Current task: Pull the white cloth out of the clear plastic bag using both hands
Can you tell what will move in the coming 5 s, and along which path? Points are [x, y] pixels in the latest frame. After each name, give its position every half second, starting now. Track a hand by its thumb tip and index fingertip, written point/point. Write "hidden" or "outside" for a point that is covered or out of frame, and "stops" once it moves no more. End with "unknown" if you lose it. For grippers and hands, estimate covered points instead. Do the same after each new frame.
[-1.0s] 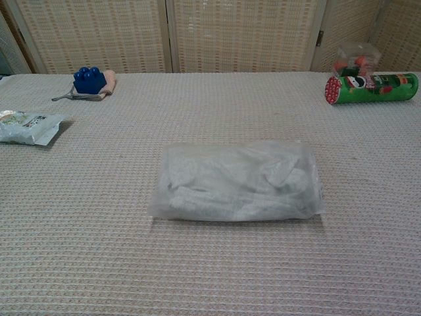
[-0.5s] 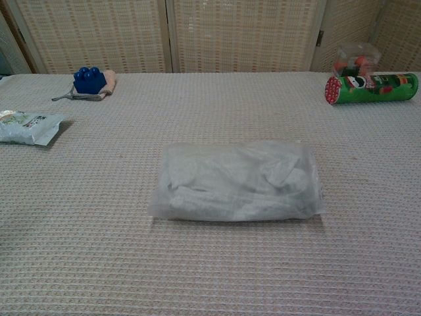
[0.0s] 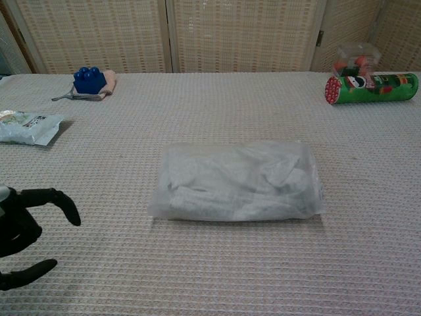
clear plastic bag: [238, 182] [238, 182] [238, 182] [238, 182] [239, 182] [241, 181] [241, 183] [239, 184] [237, 184] [231, 181] [216, 175]
left robot hand: [56, 262]/[78, 224] [114, 250]/[130, 205] [137, 229]/[147, 197] [150, 222]/[159, 192] [157, 216]/[162, 196] [164, 210]/[167, 200] [165, 210]/[167, 205] [162, 208]/[163, 204] [158, 204]/[159, 200] [151, 198]/[153, 194] [130, 183]/[132, 180]
right robot hand: outside outside outside outside outside outside [409, 192]/[387, 151] [357, 192]/[344, 162] [321, 205]/[308, 178] [309, 203]/[302, 183] [319, 184]/[320, 175]

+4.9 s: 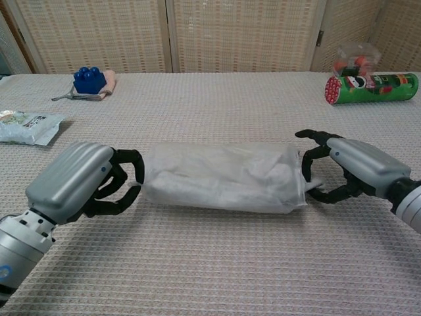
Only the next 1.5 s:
clear plastic bag: [223, 176] [190, 171] [145, 174] [148, 175]
white cloth: [226, 178] [289, 165] [363, 176] [363, 183]
left robot hand: [139, 186]/[141, 183] [93, 171]/[95, 167] [39, 159]/[42, 156] [41, 186]/[52, 152]
right robot hand: [307, 190]/[309, 181] [365, 158]/[364, 149] outside outside

